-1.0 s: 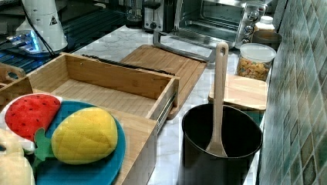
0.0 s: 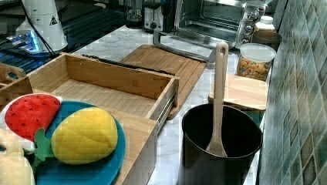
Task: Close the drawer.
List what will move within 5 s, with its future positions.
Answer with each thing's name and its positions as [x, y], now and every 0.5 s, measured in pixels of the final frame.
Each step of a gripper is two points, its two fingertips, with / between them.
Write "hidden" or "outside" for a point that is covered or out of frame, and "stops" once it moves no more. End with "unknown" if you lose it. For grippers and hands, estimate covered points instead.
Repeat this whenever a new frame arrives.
wooden drawer with black handle: [102, 91] [102, 91] [102, 91] [102, 91] [102, 91] [102, 91] [102, 91] [102, 91] [100, 94] [95, 99] [83, 115]
black robot gripper: outside outside outside [163, 24]/[166, 23] [162, 34]/[165, 33] [159, 45]/[162, 44] [148, 55]/[151, 54] [137, 66]/[140, 65] [132, 71]/[135, 69] [128, 76]/[131, 75] [114, 91]/[118, 90]

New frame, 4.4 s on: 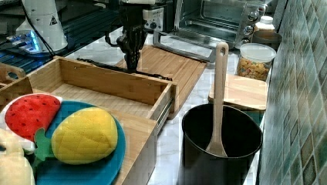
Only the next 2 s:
wooden drawer with black handle: [98, 96] [85, 112] [72, 128] [67, 134] [67, 134]
black robot gripper: [130, 73]/[133, 72] [117, 88]/[120, 87] [103, 103]/[107, 102] [98, 109]/[102, 108] [98, 109]/[102, 108]

